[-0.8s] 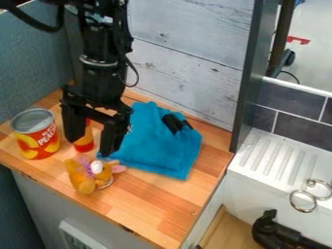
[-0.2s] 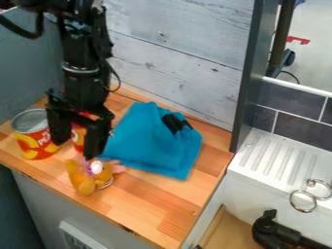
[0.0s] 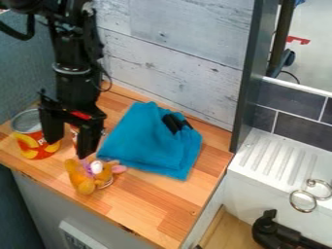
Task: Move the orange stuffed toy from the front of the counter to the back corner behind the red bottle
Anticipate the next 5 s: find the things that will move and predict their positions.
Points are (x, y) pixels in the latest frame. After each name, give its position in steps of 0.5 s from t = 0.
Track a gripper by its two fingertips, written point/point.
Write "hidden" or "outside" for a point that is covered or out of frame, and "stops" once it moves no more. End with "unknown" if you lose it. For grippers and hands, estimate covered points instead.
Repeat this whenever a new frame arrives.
orange stuffed toy: (92, 175) (92, 175) (92, 176) (90, 176) (88, 177) (92, 128) (73, 78) (55, 58) (61, 70) (72, 85) (83, 99)
black robot gripper: (52, 143)/(82, 158) (48, 156)/(79, 169) (52, 170)/(81, 181) (62, 176)/(86, 185) (72, 183)/(90, 189) (75, 137)/(95, 141) (58, 89)/(78, 88) (42, 72)/(60, 68) (48, 83)/(67, 79) (59, 96)/(78, 93) (69, 109)/(89, 106)

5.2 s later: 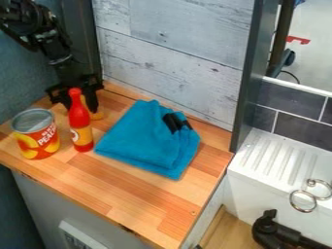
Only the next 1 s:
orange stuffed toy: (87, 105) (81, 106) (77, 106)
black robot gripper: (74, 114)/(94, 112) (66, 100)/(94, 96) (76, 83)/(108, 81)

